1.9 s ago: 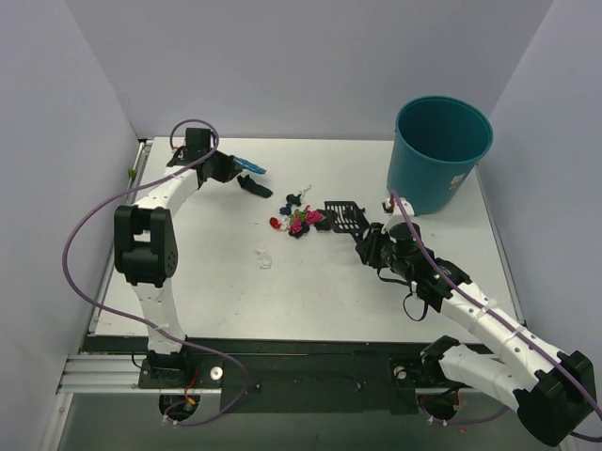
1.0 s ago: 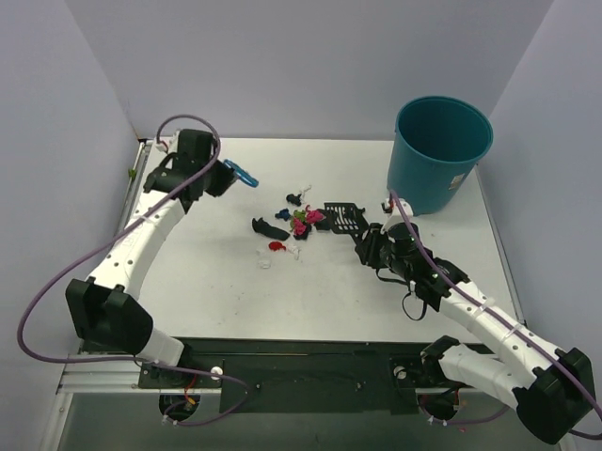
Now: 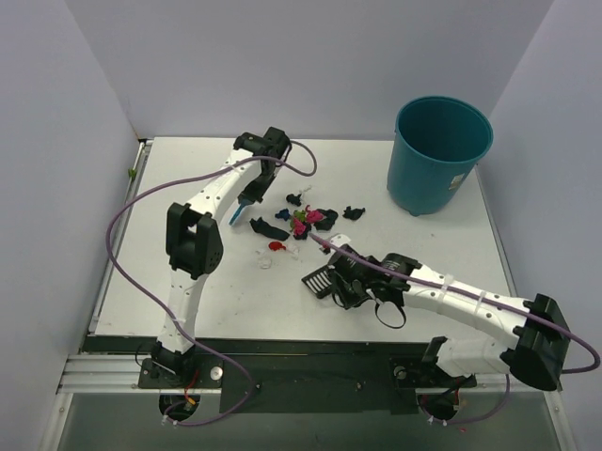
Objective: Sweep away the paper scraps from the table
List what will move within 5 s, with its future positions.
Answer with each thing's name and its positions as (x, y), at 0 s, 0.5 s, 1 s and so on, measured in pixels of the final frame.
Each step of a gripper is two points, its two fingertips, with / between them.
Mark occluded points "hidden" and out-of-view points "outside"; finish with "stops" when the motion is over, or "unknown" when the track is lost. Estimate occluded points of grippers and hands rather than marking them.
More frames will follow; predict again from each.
blue hand brush: (239, 211) (259, 228) (276, 238) (287, 242) (272, 212) (245, 230) (248, 239) (270, 247) (274, 235) (249, 219) (233, 224)
black slotted scoop: (326, 284) (303, 277) (299, 267) (296, 265) (299, 262) (297, 283) (284, 285) (284, 275) (291, 264) (307, 229) (354, 167)
long black paper scrap: (269, 228) (276, 234) (288, 246) (293, 255) (297, 252) (290, 267) (277, 272) (281, 266) (290, 257) (306, 223) (356, 165)
red paper scrap: (277, 246) (277, 247) (279, 251) (285, 262) (285, 257) (281, 280) (269, 284) (271, 273) (282, 260) (297, 224) (348, 163)
white paper scrap: (264, 258) (264, 258) (264, 258) (264, 258) (264, 258) (264, 258) (264, 258) (274, 256) hidden (311, 191) (355, 154)
small white paper scrap: (293, 251) (293, 251) hidden hidden hidden hidden hidden hidden hidden (314, 194) (358, 157)
pink paper scrap: (299, 226) (300, 226) hidden hidden (299, 236) (306, 241) stops
black paper scrap: (302, 233) hidden hidden hidden hidden (317, 230) stops
robot's left gripper: (241, 204)/(243, 205) (264, 224)/(266, 225) (280, 231)/(281, 232) (289, 230)/(291, 231) (267, 207)/(269, 208) (244, 223)/(246, 223) (249, 230)/(251, 231) (269, 236)/(271, 237) (270, 227)/(272, 228) (241, 218)/(243, 218) (224, 232)/(226, 232)
robot's right gripper: (341, 299)/(345, 297) (321, 288)/(324, 285) (319, 281)/(322, 278) (316, 282)/(320, 279) (319, 281)/(323, 278) (321, 299)/(324, 296) (307, 299)/(310, 296) (304, 289)/(307, 286) (312, 286)/(316, 283) (323, 265)/(327, 262) (363, 173)/(368, 172)

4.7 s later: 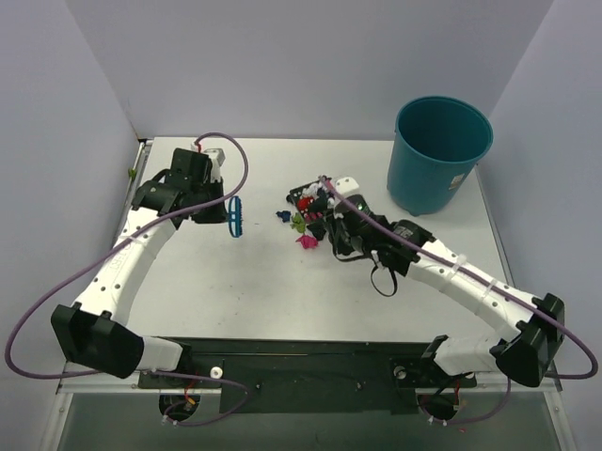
blue hand brush: (232, 216) (233, 231) (235, 241) (237, 241) (232, 236) (234, 225) (283, 214) (336, 209) (338, 209) (282, 229) (307, 198)
black slotted scoop: (315, 207) (386, 135) (432, 98) (433, 93) (374, 124) (356, 183) (375, 203) (397, 197) (399, 197) (396, 201) (395, 201)
long black paper scrap: (314, 201) (389, 137) hidden hidden hidden hidden hidden hidden hidden hidden hidden
red paper scrap: (304, 203) (383, 131) hidden hidden hidden hidden hidden hidden hidden hidden hidden
white paper scrap: (311, 191) (390, 123) hidden hidden hidden hidden hidden hidden hidden hidden hidden
small white paper scrap: (314, 194) (394, 127) hidden hidden hidden hidden hidden hidden hidden hidden hidden
green paper scrap: (298, 222) (298, 222) (298, 222) (298, 222) (298, 222) (298, 222) (298, 222) (298, 222) (298, 222) (265, 240) (257, 240)
pink paper scrap: (313, 213) (313, 213) (313, 213) (313, 213) (313, 213) (313, 213) (313, 214) (313, 216) (314, 217) (279, 224) (272, 227)
black paper scrap: hidden hidden (354, 213) (354, 213) (354, 213) (354, 213) (354, 213) (353, 214) (351, 214) (290, 244) (287, 249)
black paper scrap: (329, 217) (329, 217) (329, 217) (329, 217) (329, 217) (329, 217) (329, 217) (329, 218) (327, 219) (280, 235) (280, 237)
black paper scrap: (317, 230) (317, 230) (317, 230) (317, 230) (317, 230) (317, 230) (317, 230) (317, 230) (317, 230) (270, 235) (266, 239)
robot's left gripper: (225, 219)/(227, 219) (224, 239)/(226, 239) (227, 242)/(229, 243) (228, 244)/(230, 244) (225, 241)/(227, 241) (205, 234)/(208, 233) (277, 222)/(279, 221) (337, 207)/(339, 206) (335, 205)/(336, 204) (273, 225)/(275, 224) (296, 201)/(298, 200)
robot's right gripper: (331, 237)/(335, 235) (400, 134)/(405, 135) (420, 121)/(420, 125) (429, 109)/(427, 112) (373, 149)/(375, 151) (349, 228)/(353, 227) (382, 231)/(387, 231) (392, 229)/(397, 230) (392, 229)/(397, 230) (389, 232)/(394, 233) (388, 232)/(393, 233)

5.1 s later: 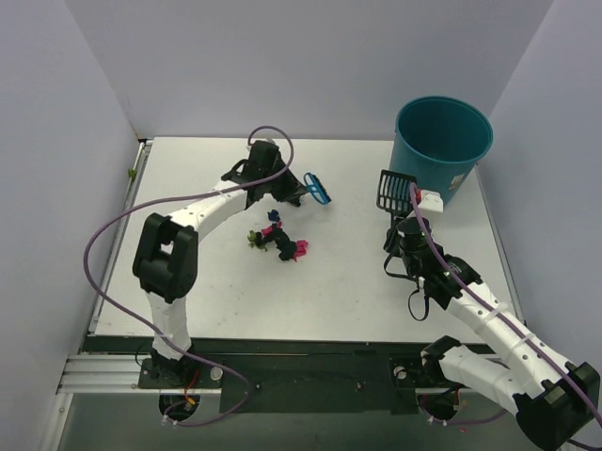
blue hand brush: (314, 189) (300, 198) (282, 207) (255, 193) (239, 203) (248, 230) (263, 234) (278, 243) (268, 228) (245, 227) (240, 219)
black slotted scoop: (395, 201) (393, 202) (388, 205) (362, 217) (338, 252) (332, 279) (310, 270) (297, 261) (301, 247) (305, 221) (332, 178)
green paper scrap: (256, 240) (256, 240) (256, 240) (256, 240) (256, 240) (256, 240) (270, 243) hidden (290, 241) hidden (319, 160)
pink paper scrap: (300, 249) (300, 249) (300, 249) (300, 249) (300, 249) (300, 249) (295, 251) hidden hidden hidden (340, 175)
pink paper scrap: (270, 228) (270, 228) (270, 228) (270, 228) (270, 228) (270, 228) (276, 230) hidden hidden (282, 229) (282, 230)
small black paper scrap: (293, 199) (286, 206) (282, 210) stops
thin white paper scrap: (305, 192) (295, 205) (291, 214) (292, 215) (292, 215) (292, 215) hidden hidden (291, 212) stops
black paper scrap: (287, 250) (287, 250) (287, 250) (287, 250) (287, 250) (287, 250) (287, 250) hidden hidden (304, 202) (330, 153)
black paper scrap: (280, 238) (280, 238) (280, 238) (280, 238) (280, 238) (280, 238) (284, 238) hidden (290, 221) stops
black paper scrap: (265, 240) (265, 240) (265, 240) (265, 240) (265, 240) (265, 240) (278, 243) hidden hidden (300, 210) (327, 168)
robot's left gripper: (305, 191)/(306, 190) (301, 188)/(302, 187) (272, 216)/(273, 215) (247, 196)/(249, 195) (231, 192)/(234, 193) (248, 223)/(250, 224) (259, 228)/(260, 229) (275, 233)/(277, 233) (260, 226)/(262, 226) (238, 227)/(240, 227) (234, 219)/(236, 219)
robot's right gripper: (388, 232)/(393, 233) (386, 233)/(391, 234) (384, 234)/(389, 235) (366, 243)/(371, 243) (348, 281)/(352, 279) (350, 295)/(354, 292) (330, 284)/(333, 281) (319, 275)/(322, 272) (325, 273)/(329, 270) (324, 259)/(328, 256) (341, 217)/(346, 215)

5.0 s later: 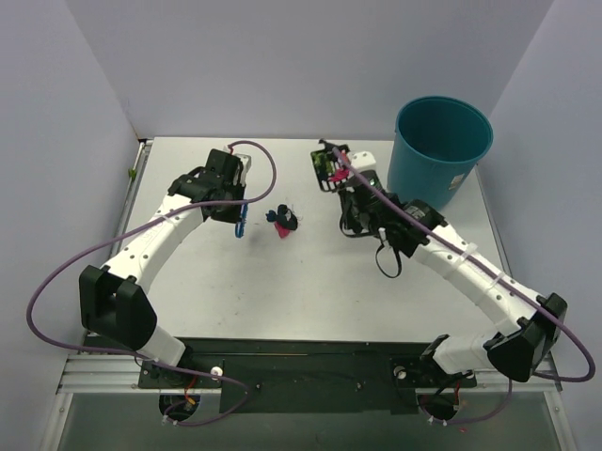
blue hand brush: (240, 219) (240, 219) (240, 219) (241, 220) (241, 220) (241, 221) (247, 212) (299, 202) (296, 208) (266, 226) (245, 205)
black slotted scoop: (334, 176) (428, 111) (433, 109) (445, 92) (431, 101) (353, 144) (350, 218) (364, 227) (366, 225) (358, 231) (335, 245)
green paper scrap: (319, 160) (426, 92) (447, 97) hidden hidden hidden hidden hidden hidden hidden hidden
pink paper scrap: (340, 175) (438, 120) hidden hidden hidden hidden hidden hidden hidden hidden hidden
pink paper scrap: (282, 230) (282, 230) (282, 230) (282, 230) (282, 230) (282, 230) (282, 230) (282, 230) (281, 230) (262, 247) (251, 256)
dark blue paper scrap: (272, 216) (272, 216) (272, 216) (272, 216) (272, 216) (272, 216) (272, 216) (272, 216) (272, 216) (245, 236) (229, 246)
small black paper scrap: (282, 211) (282, 211) (282, 211) (282, 211) (282, 211) (282, 211) (282, 211) (282, 211) (281, 213) (255, 232) (241, 242)
thin white paper scrap: (289, 213) (289, 213) (289, 213) (289, 213) (289, 213) (289, 213) (289, 213) (289, 213) hidden (255, 225) (255, 226)
black paper scrap: (331, 150) (445, 91) hidden hidden hidden hidden hidden hidden hidden hidden hidden
black paper scrap: (290, 222) (290, 222) (290, 222) (290, 222) (290, 222) (290, 222) (290, 222) (290, 222) (288, 222) (254, 243) (235, 256)
black paper scrap: (328, 165) (431, 108) (438, 111) hidden hidden hidden hidden hidden hidden hidden hidden
robot's left gripper: (234, 219)/(236, 219) (234, 219)/(236, 220) (234, 220)/(237, 220) (235, 220)/(237, 221) (235, 221)/(237, 221) (235, 220)/(237, 221) (234, 217)/(236, 218) (292, 192)/(293, 191) (288, 208)/(290, 207) (249, 239)/(251, 238) (231, 204)/(233, 202)
robot's right gripper: (344, 213)/(349, 212) (418, 151)/(422, 152) (418, 136)/(418, 140) (434, 110)/(431, 113) (421, 119)/(419, 122) (349, 165)/(352, 165) (361, 263)/(365, 262) (374, 256)/(379, 255) (374, 258)/(379, 257) (368, 259)/(373, 258) (347, 275)/(351, 273)

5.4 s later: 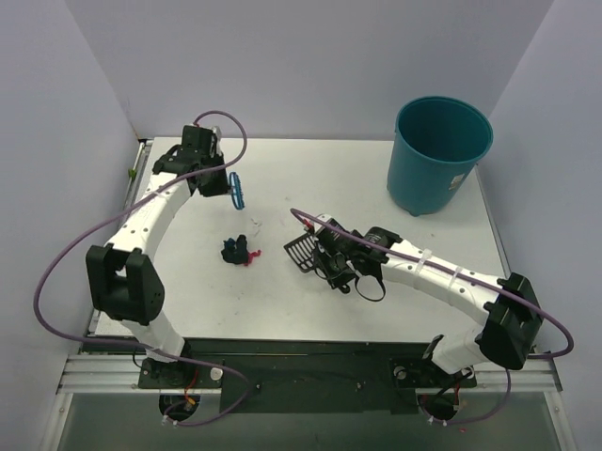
blue hand brush: (234, 191) (249, 200) (240, 203) (220, 200) (209, 216) (222, 231) (243, 242) (265, 242) (259, 230) (259, 217) (261, 214)
black slotted scoop: (309, 257) (313, 254) (311, 257) (307, 265) (292, 281) (276, 277) (268, 272) (274, 273) (287, 259) (315, 255) (328, 272)
dark blue paper scrap: (229, 246) (229, 246) (229, 246) (229, 246) (229, 246) (230, 246) (243, 258) hidden hidden hidden hidden
small black paper scrap: (241, 242) (241, 242) (241, 242) (241, 242) (241, 242) (242, 242) hidden hidden hidden (305, 244) (305, 247)
thin white paper scrap: (255, 226) (255, 226) (253, 228) (250, 230) (250, 230) hidden hidden hidden hidden (279, 237) (279, 237)
black paper scrap: (235, 256) (235, 256) (235, 256) (235, 256) (235, 256) (235, 256) (248, 263) (263, 269) (280, 255) (308, 252) (319, 265)
robot's left gripper: (227, 192)/(230, 191) (246, 196)/(248, 195) (237, 224)/(239, 223) (212, 203)/(215, 203) (205, 211)/(207, 212) (231, 224)/(232, 226) (249, 232)/(250, 233) (265, 235)/(266, 236) (254, 223)/(257, 224) (256, 210)/(258, 211) (260, 206)/(262, 207)
robot's right gripper: (329, 281)/(333, 279) (332, 279)/(336, 276) (332, 280)/(336, 277) (329, 287)/(332, 284) (313, 298)/(316, 295) (296, 288)/(299, 284) (291, 284)/(294, 280) (297, 286)/(300, 283) (314, 278)/(318, 275) (340, 277)/(344, 274) (352, 293)/(355, 290)

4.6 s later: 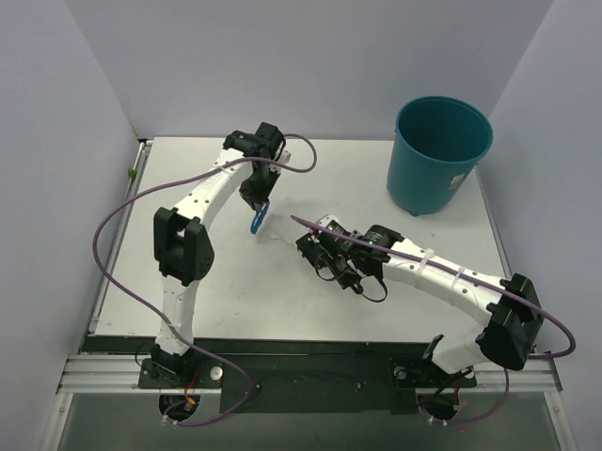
blue hand brush: (260, 215) (262, 215) (274, 226) (285, 235) (285, 229) (255, 217) (240, 229) (241, 242) stops
black slotted scoop: (319, 256) (327, 272) (311, 260) (307, 258) (311, 252) (309, 221) (343, 157) (392, 127) (427, 107) (435, 100) (436, 92)
pink paper scrap: hidden hidden hidden hidden hidden (309, 199) (347, 150) (401, 122) (430, 119) hidden hidden
dark blue paper scrap: hidden hidden hidden hidden hidden (303, 198) (340, 144) (395, 117) hidden hidden hidden
small black paper scrap: (305, 244) (304, 247) (301, 245) hidden hidden (301, 188) (341, 132) (398, 108) hidden hidden hidden
thin white paper scrap: (279, 237) (280, 237) (284, 238) hidden hidden (291, 186) (330, 127) (387, 102) hidden hidden hidden
black paper scrap: (311, 252) (319, 265) (302, 257) (299, 256) (303, 246) (305, 215) (344, 152) (395, 124) (433, 114) hidden hidden
robot's left gripper: (256, 209)/(258, 210) (261, 207)/(263, 208) (275, 218)/(276, 219) (287, 225)/(289, 226) (280, 225)/(282, 226) (244, 205)/(247, 205) (231, 229)/(233, 229) (233, 243)/(235, 244) stops
robot's right gripper: (343, 280)/(347, 277) (348, 290)/(352, 287) (331, 274)/(334, 271) (328, 275)/(331, 272) (336, 278)/(339, 276) (331, 262)/(335, 260) (355, 193)/(360, 191) (388, 159)/(392, 161) (405, 138)/(406, 142) (415, 110)/(412, 114) (416, 111)/(413, 114)

